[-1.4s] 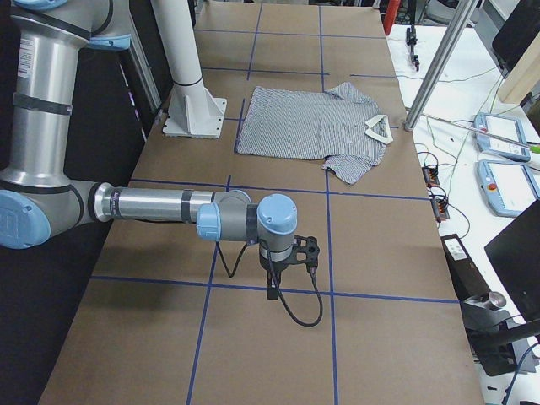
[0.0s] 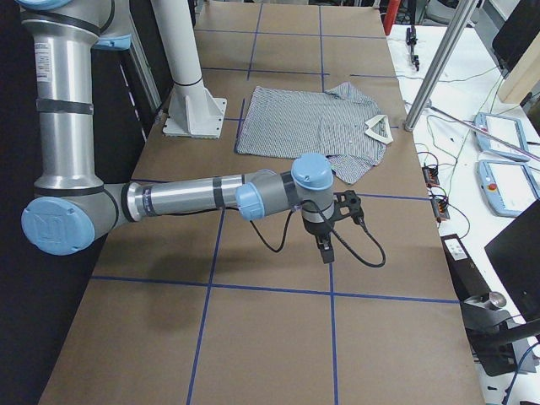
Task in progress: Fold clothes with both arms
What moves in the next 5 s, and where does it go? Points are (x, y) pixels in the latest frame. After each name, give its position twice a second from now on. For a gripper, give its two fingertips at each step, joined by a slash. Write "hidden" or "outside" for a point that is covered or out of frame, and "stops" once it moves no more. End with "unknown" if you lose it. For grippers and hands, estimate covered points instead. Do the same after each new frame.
robot's right gripper: (319, 232)/(328, 259) (342, 209)/(354, 234) (350, 183)/(357, 203) (350, 176)/(352, 189) (347, 177)/(348, 187) (348, 179)/(349, 188) (350, 181)/(350, 187) (353, 176)/(353, 176) (354, 147)/(354, 147) (354, 130)/(354, 130) (350, 127)/(349, 130)

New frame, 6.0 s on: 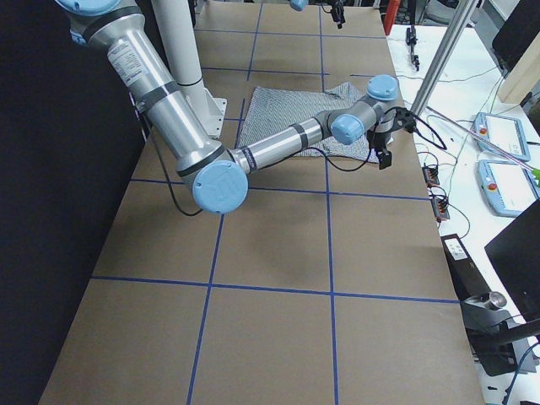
robot's left gripper: (342, 26)/(339, 31) (353, 53)/(352, 60) (351, 73)/(352, 79) (350, 79)/(350, 84) (348, 81)/(349, 86) (347, 83)/(348, 87) (348, 86)/(348, 86) (353, 85)/(353, 85) (351, 97)/(351, 97) (346, 103)/(348, 107) (337, 91)/(337, 100)
robot's right gripper: (371, 150)/(381, 168) (372, 169)/(384, 190) (372, 170)/(385, 191) (372, 171)/(384, 192) (372, 171)/(384, 193) (372, 171)/(384, 193) (372, 172)/(384, 193) (372, 171)/(384, 193) (372, 171)/(384, 193) (372, 171)/(384, 193) (362, 156)/(369, 177)

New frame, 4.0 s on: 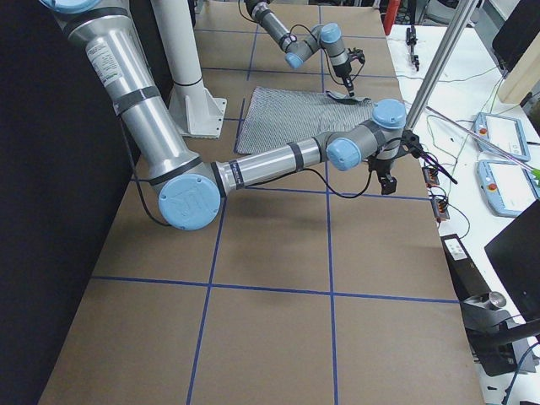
robot's left gripper: (351, 97)/(351, 97) (346, 103)/(348, 107) (337, 91)/(337, 100) (314, 74)/(312, 80) (276, 75)/(274, 81) (262, 83)/(262, 88) (260, 86)/(259, 92) (258, 88)/(257, 93) (257, 90)/(257, 92) stops
robot's right gripper: (372, 171)/(384, 193) (372, 171)/(384, 193) (361, 156)/(368, 177) (311, 129)/(309, 147) (268, 121)/(264, 136) (262, 120)/(258, 135) (262, 120)/(258, 135) (262, 120)/(258, 135) (262, 121)/(258, 136) (258, 132)/(254, 143) (249, 141)/(246, 149)

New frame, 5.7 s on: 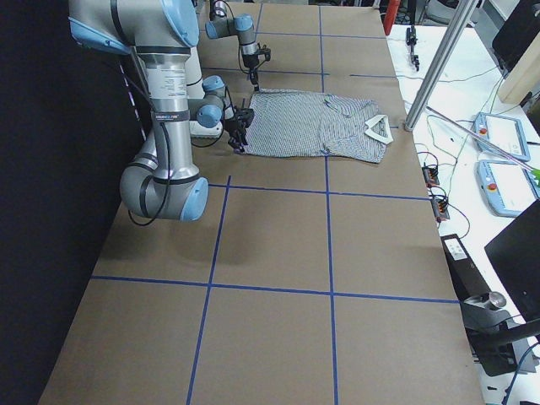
striped polo shirt: (310, 126) (310, 126) (311, 125) (310, 123) (295, 116) (291, 114) (302, 117) (312, 120) (313, 122) stops
robot's left gripper: (256, 92)/(256, 92) (256, 92)/(256, 92) (256, 92)/(256, 92) (255, 88)/(255, 88) (242, 55)/(242, 55) (251, 45)/(251, 45) (292, 48)/(292, 48) (323, 66)/(323, 66) (336, 81)/(336, 81) (336, 84)/(336, 84) (330, 75)/(329, 82)
robot's right gripper: (246, 146)/(243, 152) (245, 149)/(243, 153) (244, 150)/(243, 152) (244, 145)/(244, 145) (232, 119)/(232, 119) (239, 108)/(239, 108) (291, 113)/(291, 113) (328, 132)/(328, 132) (347, 150)/(347, 150) (346, 153)/(345, 155) (352, 148)/(354, 158)

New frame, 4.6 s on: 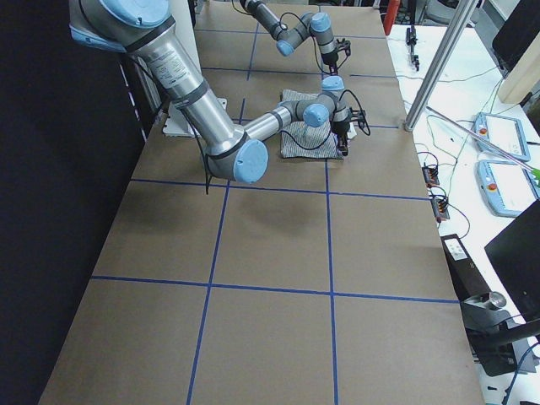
striped polo shirt: (314, 125) (314, 125) (314, 125) (314, 125) (314, 125) (315, 123) (321, 112) (326, 104) (332, 103) (338, 102) (341, 101)
robot's left gripper: (336, 84)/(336, 85) (327, 74)/(326, 82) (298, 81)/(297, 88) (287, 91)/(287, 94) (285, 94)/(285, 96) (286, 92)/(286, 92) (318, 75)/(317, 75) (354, 71)/(354, 72) (360, 68)/(360, 70) (357, 63)/(353, 73) (356, 62)/(353, 73)
robot's right gripper: (346, 153)/(346, 155) (352, 147)/(355, 159) (348, 144)/(352, 160) (347, 145)/(352, 161) (347, 147)/(352, 162) (347, 147)/(352, 163) (347, 148)/(352, 163) (347, 149)/(351, 164) (346, 146)/(350, 162) (345, 126)/(343, 139) (344, 117)/(340, 128)

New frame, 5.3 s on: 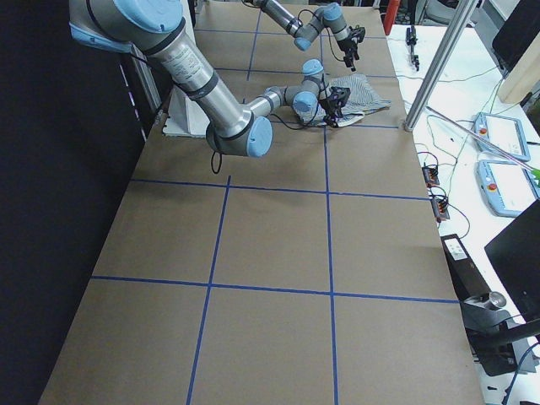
striped polo shirt: (341, 101) (341, 101) (341, 101) (340, 109) (323, 122) (318, 125) stops
robot's right gripper: (341, 118)/(337, 128) (338, 122)/(334, 130) (336, 123)/(336, 124) (328, 131)/(327, 131) (303, 144)/(302, 145) (295, 147)/(294, 150) (289, 130)/(286, 142) (272, 120)/(273, 131) (268, 125)/(273, 130) (266, 129)/(270, 132) (264, 132)/(268, 134)

